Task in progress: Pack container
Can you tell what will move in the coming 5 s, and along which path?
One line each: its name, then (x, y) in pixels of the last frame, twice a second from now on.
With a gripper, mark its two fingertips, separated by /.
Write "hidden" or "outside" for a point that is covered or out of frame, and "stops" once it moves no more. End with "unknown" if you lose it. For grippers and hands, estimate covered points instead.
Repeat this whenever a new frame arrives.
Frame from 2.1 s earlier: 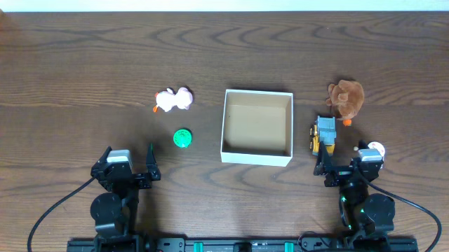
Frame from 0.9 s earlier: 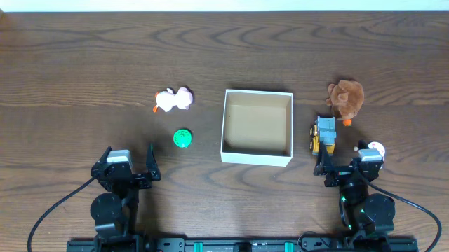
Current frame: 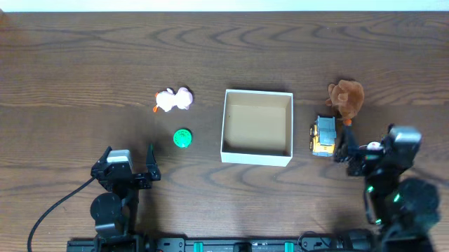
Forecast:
blue and yellow toy truck: (323, 136) (323, 136) (323, 136) (323, 136) (323, 136) (323, 136) (324, 135) (325, 134) (325, 130) (307, 128) (278, 131)
robot's right gripper: (345, 124)/(388, 126) (323, 127)/(362, 128) (311, 134)/(343, 135) (308, 133)/(342, 134) (309, 145)/(340, 145) (310, 139)/(340, 139) (314, 135)/(336, 135) (316, 135)/(335, 135) (320, 131)/(339, 130) (302, 124)/(321, 119) (270, 138)/(288, 127)

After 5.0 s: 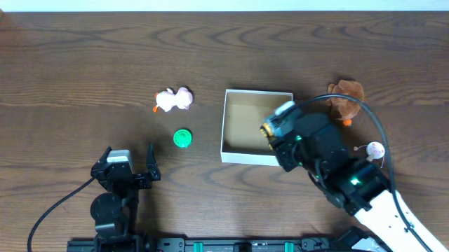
blue and yellow toy truck: (278, 131) (267, 131) hidden hidden hidden hidden (265, 137) stops
robot's right gripper: (270, 138)/(288, 127) (256, 134)/(269, 116) (259, 138)/(268, 121) (264, 138)/(274, 121) (264, 146)/(271, 128) (262, 149)/(272, 122) (256, 129)/(272, 107) (287, 104)/(330, 86) (339, 96)/(384, 104) (357, 89)/(393, 105) (344, 101)/(376, 113)

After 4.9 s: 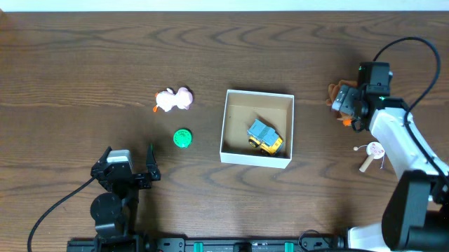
blue and yellow toy truck: (265, 137) (265, 137) (265, 137) (265, 137) (265, 137) (265, 137) (265, 137) (264, 139) (263, 140) (260, 141) (256, 142)
robot's right gripper: (346, 99)/(378, 112) (344, 95)/(379, 106) (312, 100)/(338, 98) (301, 100)/(301, 100) (281, 102)/(281, 102) (274, 114)/(274, 114) (275, 120)/(275, 120) (269, 128)/(269, 128) (267, 129)/(267, 129) (261, 131)/(261, 131) (260, 135)/(260, 135)

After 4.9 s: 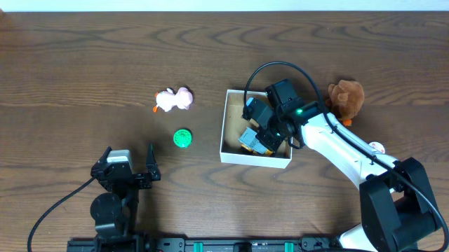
brown plush animal: (346, 101) (346, 101) (346, 101) (346, 101) (346, 101) (346, 100) (345, 93) (344, 87) (323, 68) (280, 94) (270, 112)
robot's right gripper: (260, 135)/(260, 135) (259, 135)/(259, 135) (254, 141)/(259, 131) (256, 123)/(266, 110) (287, 80)/(318, 71) (366, 77)/(406, 88) (344, 91)/(378, 94) (345, 103)/(346, 103) (329, 62)/(332, 62) (277, 98)/(279, 96) (270, 113)/(271, 110)

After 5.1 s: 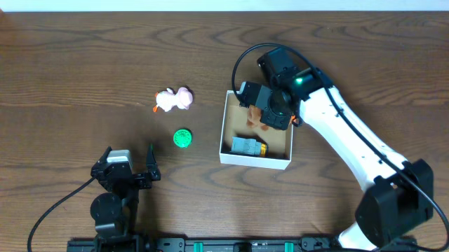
brown plush animal: (269, 114) (268, 115) (269, 114) (271, 113) (271, 114) (270, 115) (270, 126) stops
robot's right gripper: (270, 115)/(271, 112) (268, 116)/(269, 114) (271, 113)/(272, 111) (271, 118)/(278, 105) (271, 121)/(279, 104) (269, 123)/(279, 103) (268, 124)/(280, 102) (264, 117)/(279, 98) (309, 103)/(333, 100) (362, 125)/(385, 134) (358, 145)/(377, 157)

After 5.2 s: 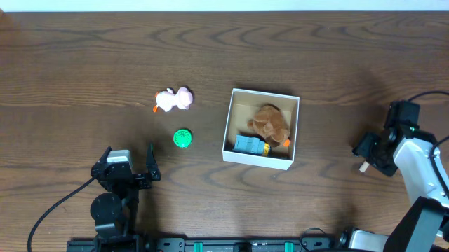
small white rattle drum: (373, 154) (373, 154) (373, 154) (372, 150) (359, 129) (308, 107) (291, 108) (281, 111) hidden hidden (287, 119)
robot's right gripper: (361, 152)/(380, 165) (360, 154)/(380, 170) (362, 160)/(373, 168) (366, 163)/(369, 165) (359, 134)/(362, 135) (300, 121)/(303, 121) (282, 121)/(285, 121) (281, 124)/(284, 124) (273, 123)/(294, 126) (285, 100)/(307, 103) (332, 104)/(332, 104)

